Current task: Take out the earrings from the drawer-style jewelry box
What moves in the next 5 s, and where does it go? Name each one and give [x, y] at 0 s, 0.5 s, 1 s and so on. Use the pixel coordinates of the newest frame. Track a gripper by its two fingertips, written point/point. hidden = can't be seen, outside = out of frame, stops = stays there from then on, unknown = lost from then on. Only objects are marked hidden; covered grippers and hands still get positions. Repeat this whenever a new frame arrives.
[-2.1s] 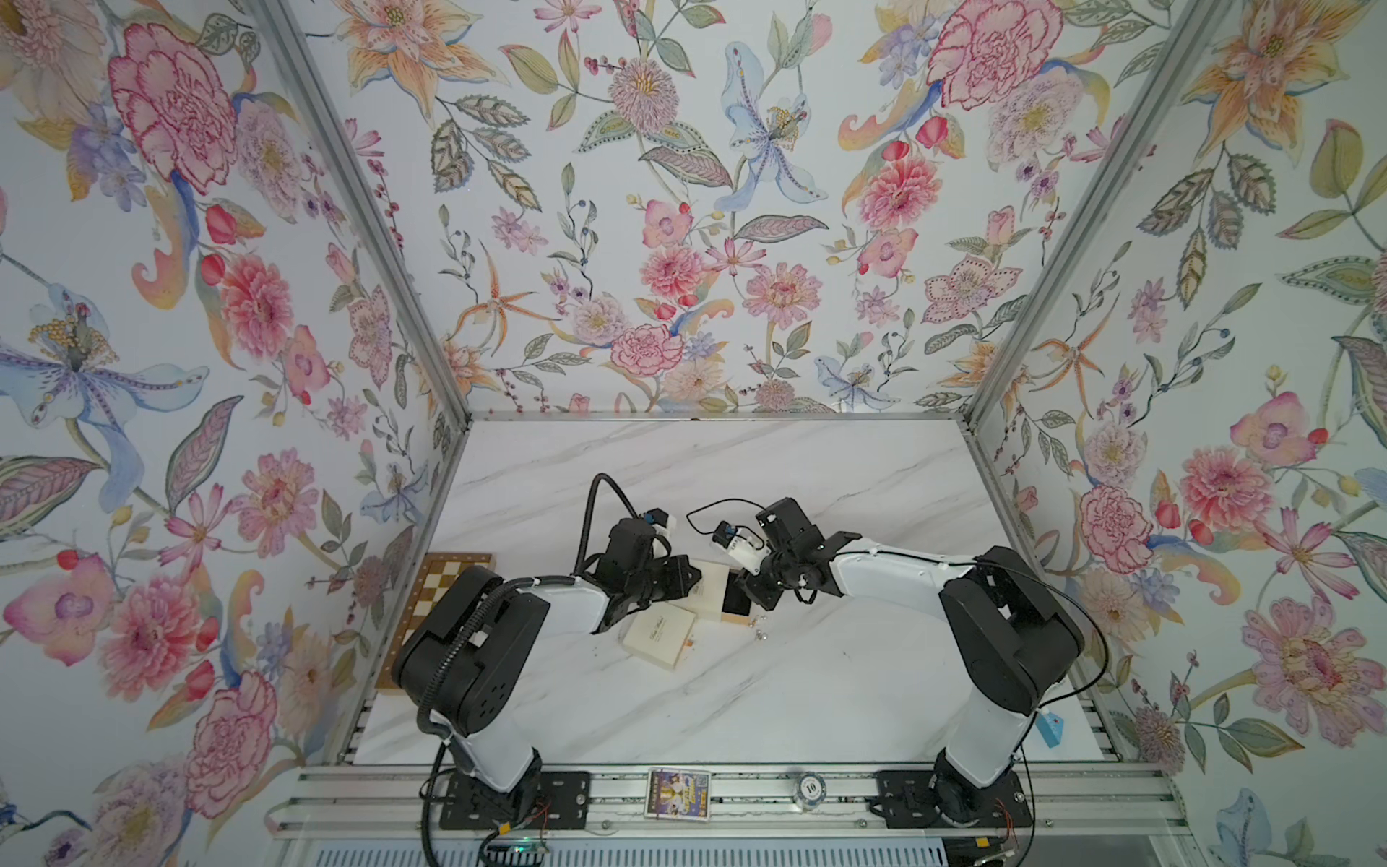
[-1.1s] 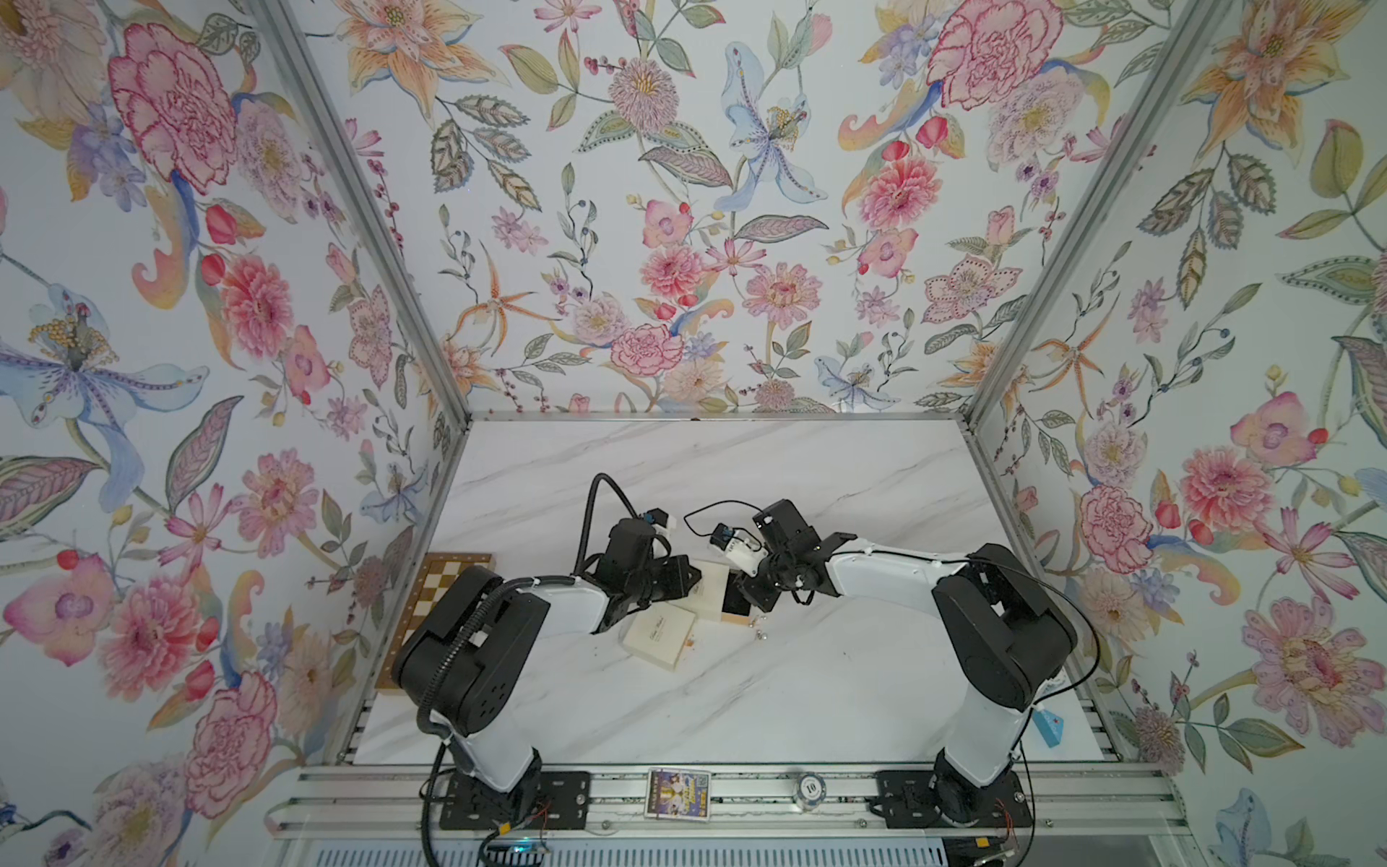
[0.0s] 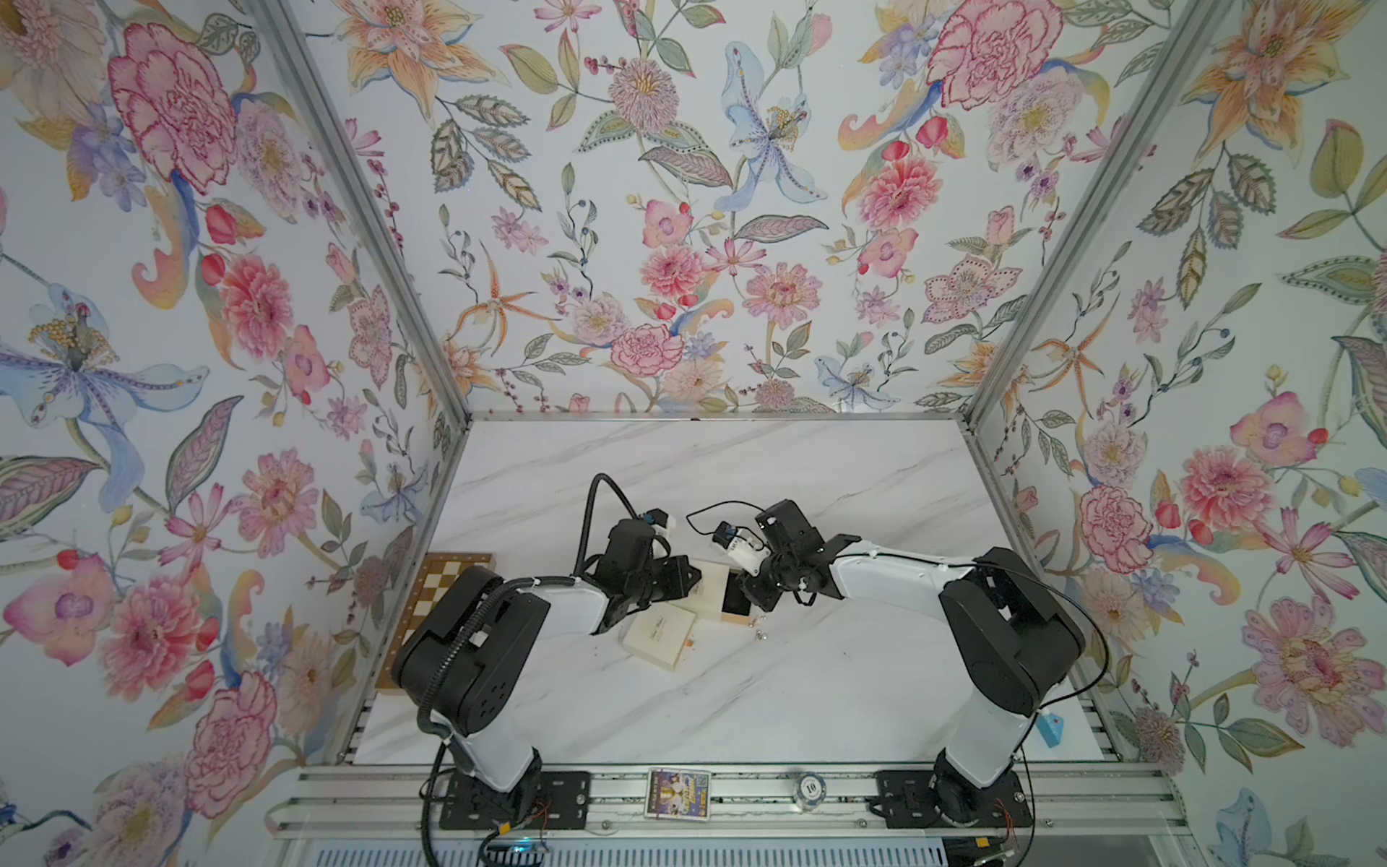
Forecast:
robot's right gripper: [735, 585]/[739, 581] [744, 583]/[747, 579] [738, 588]/[744, 579] [736, 587]/[742, 578] [735, 586]/[740, 579] [736, 584]/[739, 580] [736, 582]/[739, 578] [742, 583]/[745, 580] [761, 579]/[764, 576] [767, 586]/[770, 583] [764, 596]/[769, 593]

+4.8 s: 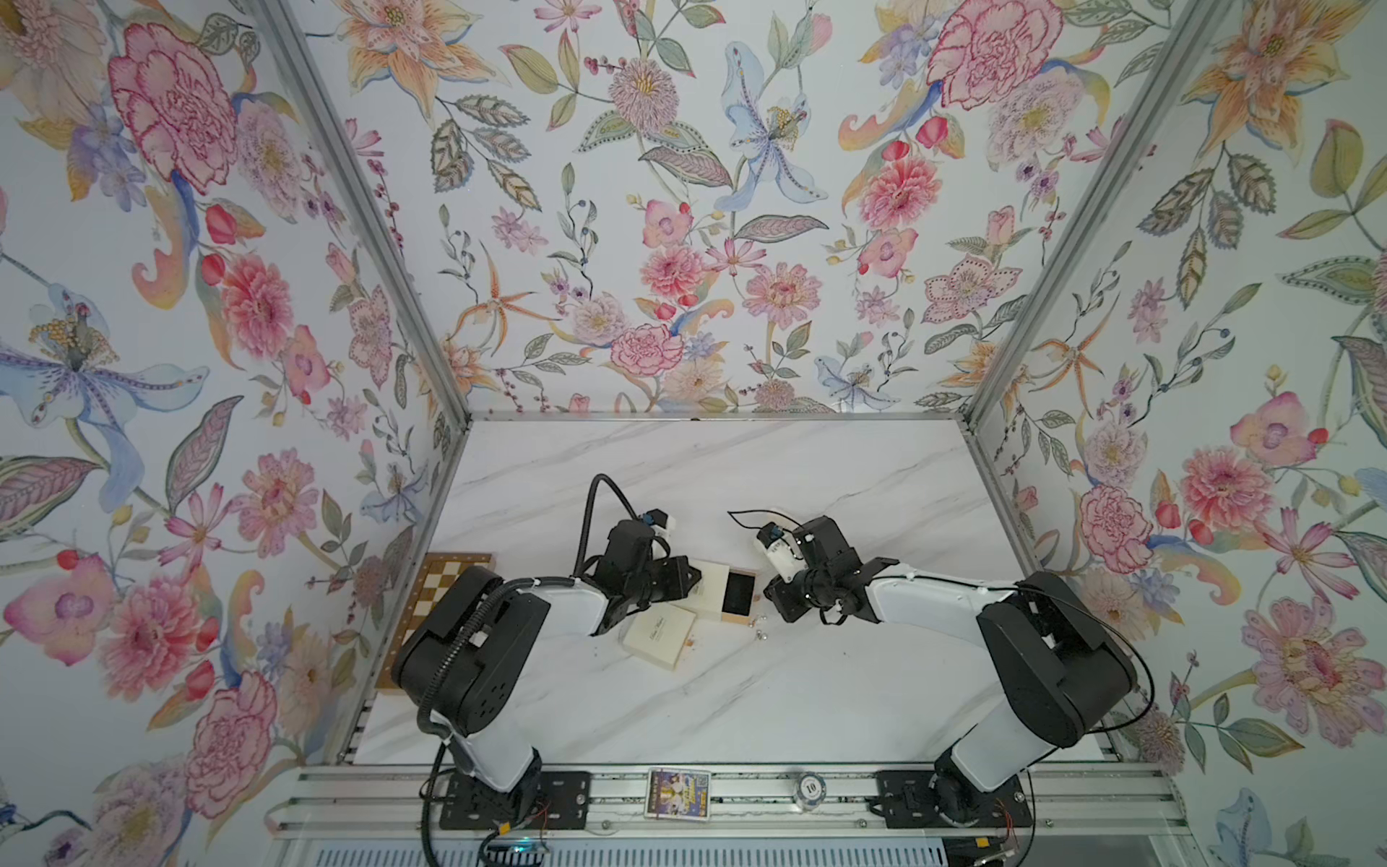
cream drawer-style jewelry box: [713, 592] [713, 592] [713, 592] [710, 590] [707, 590] [702, 588] [690, 584] stops
robot's left gripper: [700, 577]/[700, 577] [700, 577]/[700, 577] [698, 569]/[699, 569] [672, 548]/[673, 547] [665, 571]/[666, 571] [667, 569]/[667, 569] [666, 570]/[667, 570] [652, 566]/[653, 565] [659, 503]/[659, 503] [676, 516]/[677, 516] [677, 526]/[677, 526]
robot's right gripper: [765, 594]/[769, 591] [763, 596]/[769, 592] [764, 592]/[771, 588] [754, 604]/[763, 598] [747, 603]/[756, 596] [741, 600]/[749, 593] [717, 595]/[725, 587] [709, 593]/[717, 586] [810, 498]/[827, 496] [820, 499]/[836, 503] [794, 509]/[809, 512]

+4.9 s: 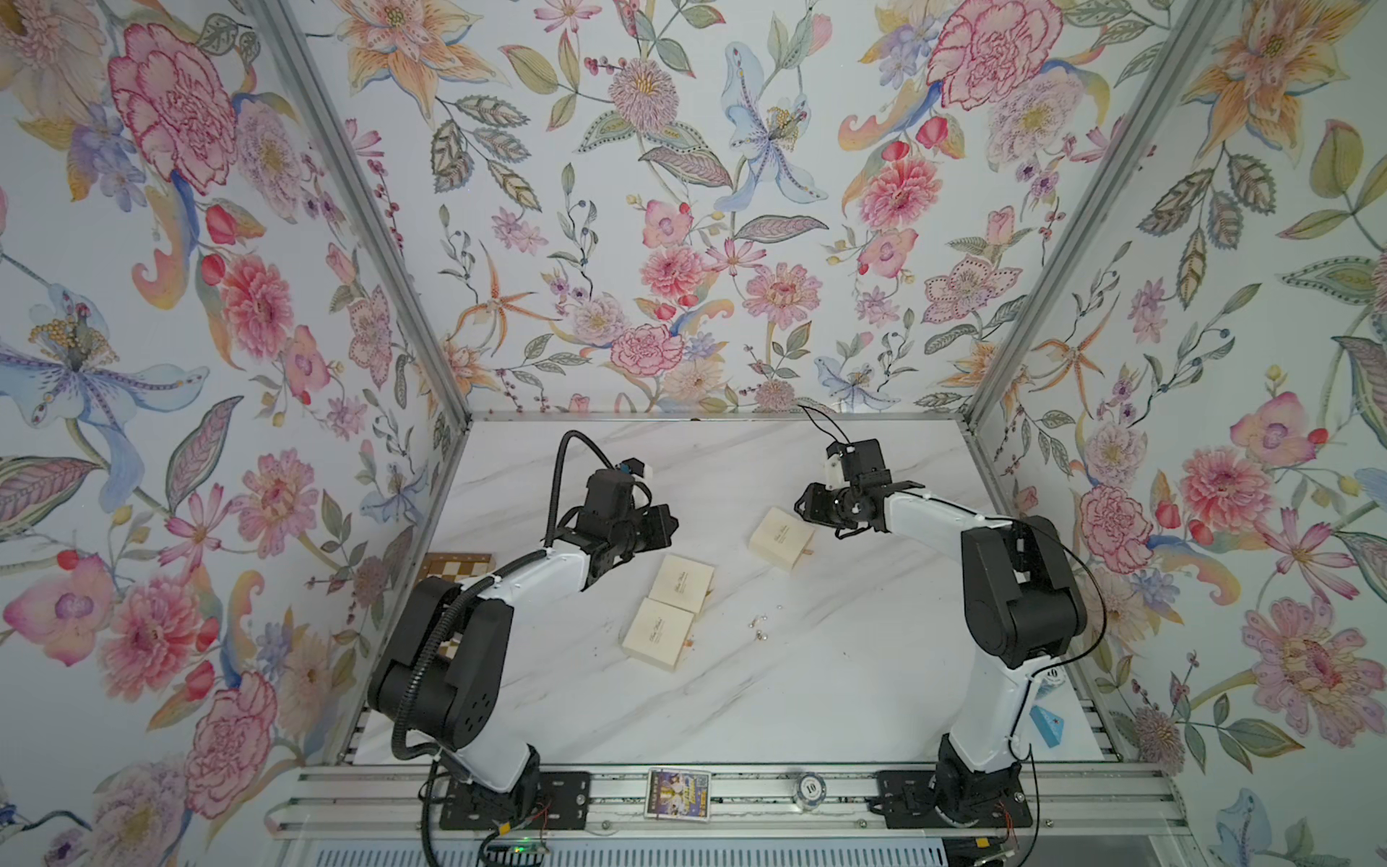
robot's right gripper: [795, 507]/[810, 510] [775, 510]/[788, 513] [752, 520]/[765, 522] [806, 498]/[819, 503] [788, 512]/[800, 517] [767, 511]/[779, 515] [774, 514]/[785, 518] [791, 514]/[803, 519] [765, 521]/[777, 524] [779, 515]/[792, 518] [779, 517]/[791, 520]

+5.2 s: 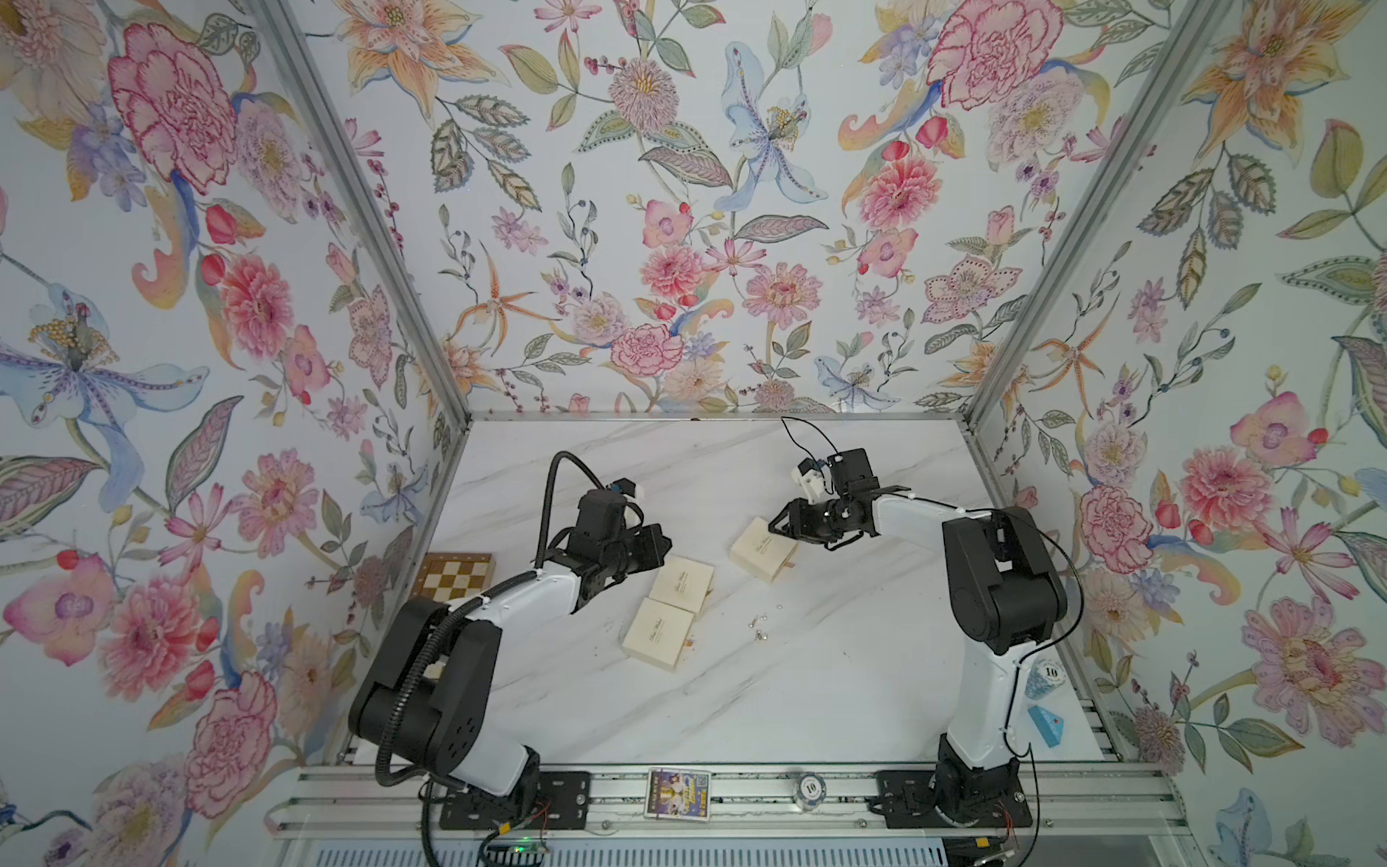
cream drawer-style jewelry box: [763, 548] [750, 557] [737, 564] stops
robot's left gripper: [670, 544]/[671, 543] [670, 544]/[671, 543] [671, 546]/[672, 546] [739, 535]/[739, 535] [736, 545]/[737, 545] [728, 559]/[729, 559] stops
robot's right gripper: [770, 527]/[782, 530] [746, 530]/[757, 530] [737, 540]/[749, 540] [777, 522]/[789, 524] [763, 569]/[775, 571] [764, 573]/[775, 576] stops

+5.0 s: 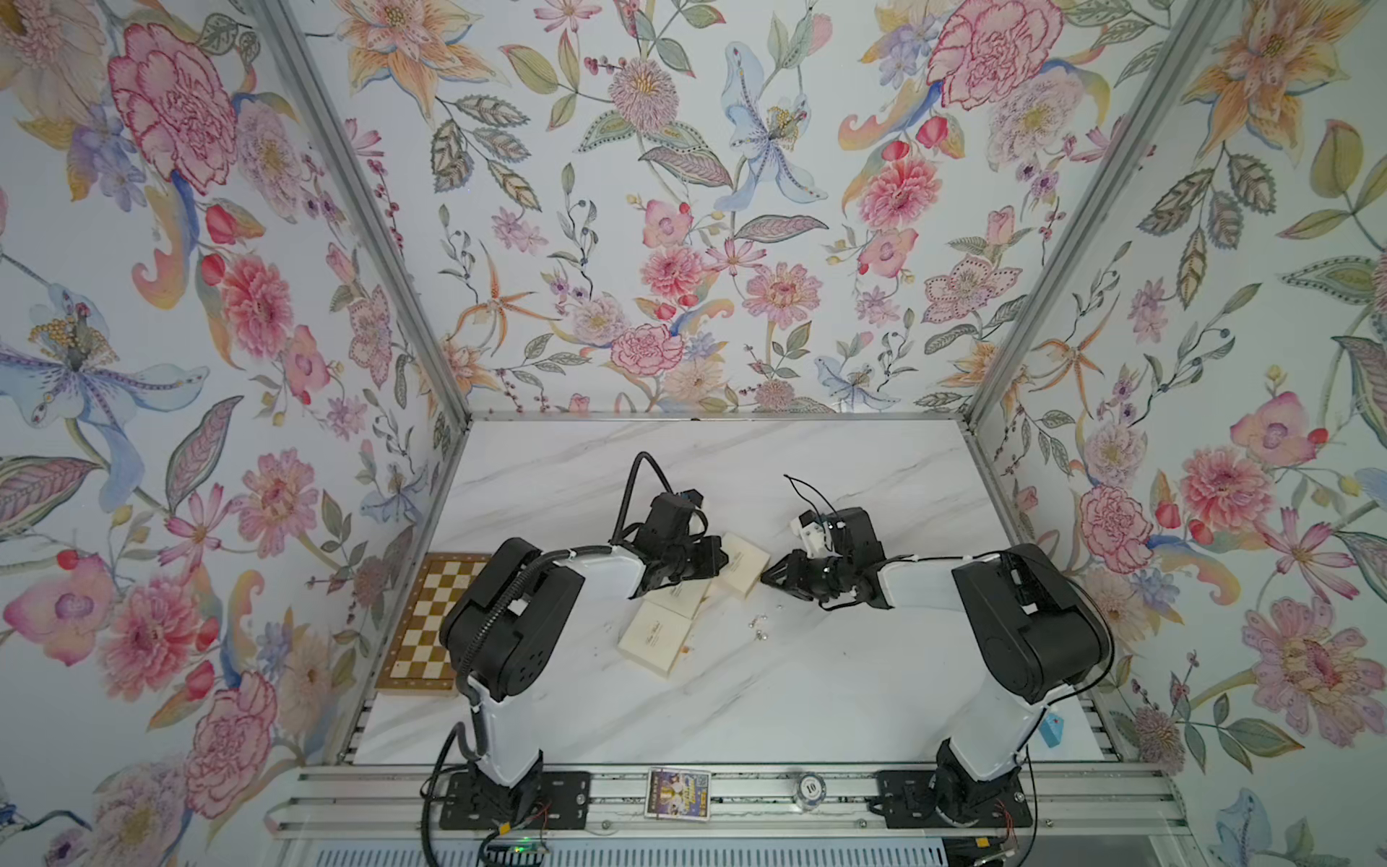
robot's right gripper: [761, 578]/[767, 581] [761, 578]/[766, 580] [761, 579]/[766, 581] [762, 579]/[764, 580] [766, 582]/[766, 582] [773, 584]/[773, 585] [783, 589]/[784, 590] stops

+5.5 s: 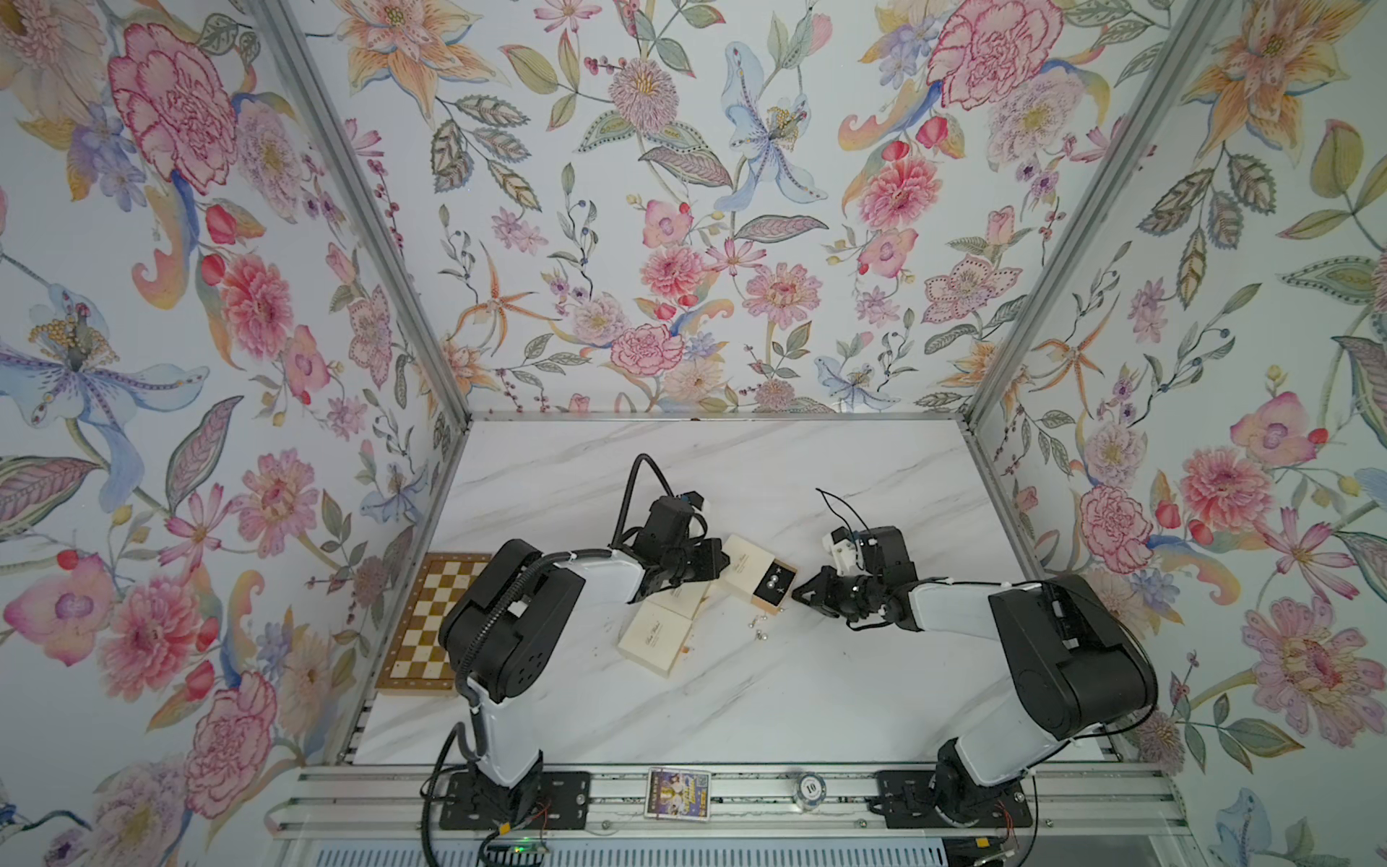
robot's right gripper: [794, 595]/[795, 595] [797, 594]/[803, 597] [788, 558]/[797, 560] [768, 573]/[777, 573] [768, 579]/[778, 578] [762, 582]/[772, 580] [761, 589]/[772, 586] [764, 588]/[771, 586] [766, 584]/[771, 583] [775, 575]/[780, 574] [829, 575]/[834, 575]

